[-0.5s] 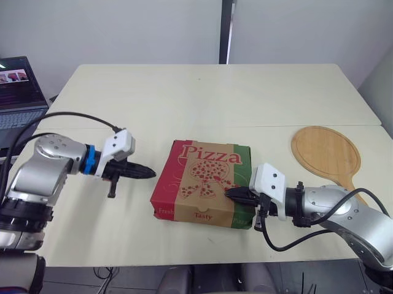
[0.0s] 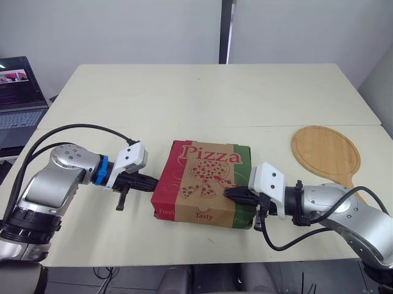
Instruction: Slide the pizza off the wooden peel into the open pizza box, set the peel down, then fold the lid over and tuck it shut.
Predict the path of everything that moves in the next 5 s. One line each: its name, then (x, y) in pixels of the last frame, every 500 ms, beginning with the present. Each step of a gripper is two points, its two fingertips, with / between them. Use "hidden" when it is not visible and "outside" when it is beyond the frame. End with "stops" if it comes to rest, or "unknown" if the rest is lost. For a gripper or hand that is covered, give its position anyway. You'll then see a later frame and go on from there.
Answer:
cardboard pizza box: (204, 184) (204, 184) (204, 184) (204, 184) (204, 184) (204, 184) (204, 184) (204, 184) (205, 184) (211, 184) (212, 184)
left gripper: (163, 185)/(161, 187) (174, 182)/(173, 185) (186, 179)/(185, 182) (191, 182)/(190, 185) (194, 187)/(193, 189) (197, 191)/(196, 193) (198, 188)/(197, 191) (159, 181)/(158, 183) (159, 188)/(158, 190) (162, 180)/(161, 183) (175, 183)/(174, 185)
right gripper: (223, 194)/(224, 192) (225, 194)/(226, 191) (226, 195)/(227, 191) (229, 200)/(232, 190) (233, 206)/(236, 189) (236, 213)/(241, 188) (224, 203)/(226, 193) (217, 198)/(218, 196) stops

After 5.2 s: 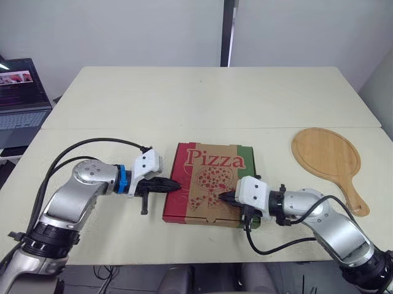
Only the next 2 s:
cardboard pizza box: (212, 184) (212, 184) (216, 178) (216, 170) (214, 170)
left gripper: (181, 185)/(181, 187) (169, 187)/(169, 189) (173, 181)/(173, 184) (172, 175)/(172, 177) (159, 175)/(159, 177)
right gripper: (219, 197)/(219, 195) (252, 182)/(254, 180) (257, 176)/(258, 173) (258, 167)/(259, 165) (265, 165)/(266, 164)

